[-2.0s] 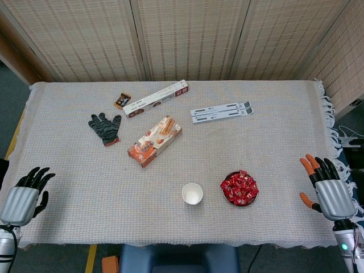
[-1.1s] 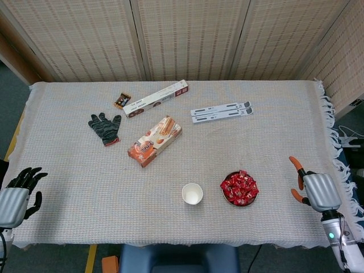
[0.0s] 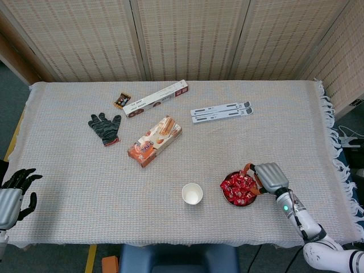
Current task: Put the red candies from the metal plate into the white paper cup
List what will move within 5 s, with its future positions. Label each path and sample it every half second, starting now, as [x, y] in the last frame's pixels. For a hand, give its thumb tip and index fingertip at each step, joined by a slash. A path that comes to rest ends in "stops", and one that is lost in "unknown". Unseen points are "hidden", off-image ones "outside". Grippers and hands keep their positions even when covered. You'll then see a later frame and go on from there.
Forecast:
red wrapped candy: [252, 187] [252, 187] [249, 191] [251, 189] [237, 186] [213, 183] [194, 188] [193, 191] [196, 191] [199, 196] [189, 196]
right robot hand: [251, 189]/[245, 173] [253, 193]/[247, 179] [248, 194]/[245, 184] [250, 192]/[250, 185] [236, 188]/[236, 182] [209, 185]/[211, 180] [190, 191]/[192, 186] [189, 195]/[191, 189] [193, 195]/[195, 189] [196, 198]/[197, 193] [205, 199]/[198, 184]

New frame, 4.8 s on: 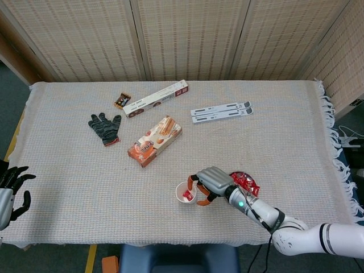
red wrapped candy: hidden [239, 192] [239, 192] [239, 192] [239, 193] [240, 193] [236, 191] [215, 192] [199, 194] [194, 194] [193, 195]
right robot hand: [197, 203]/[190, 189] [217, 193]/[209, 177] [233, 193]/[226, 176] [240, 197]/[233, 182] [240, 198]/[234, 186] [239, 197]/[238, 189] [234, 194]/[233, 187] [212, 196]/[212, 188] [195, 198]/[196, 191] [193, 199]/[191, 191] [202, 198]/[196, 187]

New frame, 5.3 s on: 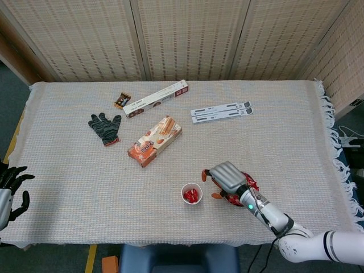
red wrapped candy: hidden [234, 190] [234, 191] [235, 193] [238, 193] [228, 189] [207, 188] [196, 190] [193, 192] stops
right robot hand: [212, 195]/[204, 181] [233, 199]/[227, 183] [239, 200]/[234, 186] [239, 200]/[235, 188] [240, 197]/[238, 189] [229, 195]/[226, 185] [207, 193]/[205, 185] [196, 196]/[193, 188] [194, 199]/[189, 189] [202, 199]/[193, 185] [224, 199]/[218, 182]

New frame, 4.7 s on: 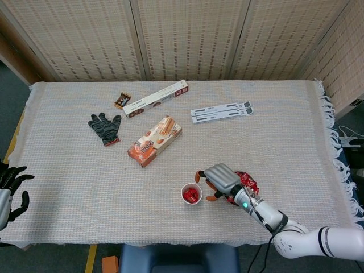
red wrapped candy: hidden [241, 201] [241, 201] [240, 200] [241, 199] [239, 196] [234, 193] [211, 189] [193, 192] [188, 192] [186, 192]
right robot hand: [206, 198]/[197, 182] [236, 200]/[231, 182] [245, 204]/[239, 185] [243, 202]/[237, 185] [244, 203]/[241, 193] [241, 198]/[244, 194] [235, 196]/[238, 191] [209, 193]/[213, 188] [192, 196]/[196, 190] [187, 196]/[191, 190] [185, 196]/[189, 190]

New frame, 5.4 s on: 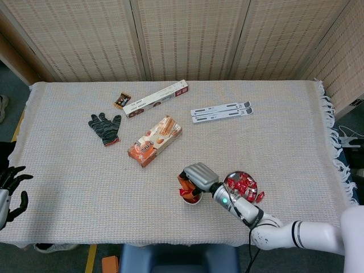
red wrapped candy: [185, 192] [177, 198] [139, 216] stops
left robot hand: [24, 191]/[33, 177] [24, 191]/[32, 177] [24, 191]/[33, 177] [25, 192]/[34, 177] [28, 191]/[37, 178] [32, 191]/[41, 178] stops
right robot hand: [183, 196]/[187, 190] [184, 197]/[185, 190] [187, 195]/[182, 184] [206, 192]/[202, 180] [235, 187]/[233, 177] [246, 184]/[244, 176] [246, 189]/[243, 177] [249, 194]/[243, 180] [254, 198]/[248, 184] [255, 198]/[250, 185] [252, 196]/[247, 184]

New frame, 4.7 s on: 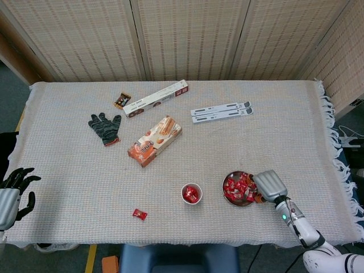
red wrapped candy: [251, 196] [247, 192] [245, 191] [243, 190] [227, 191] [197, 189] [191, 189] [191, 191] [193, 193] stops
right robot hand: [255, 198]/[249, 185] [250, 195]/[246, 183] [247, 194]/[247, 185] [245, 193]/[246, 187] [225, 195]/[228, 189] [195, 192]/[199, 187] [188, 192]/[192, 187] [188, 194]/[186, 185] [196, 193]/[192, 182] [237, 201]/[235, 183] [256, 204]/[252, 191]

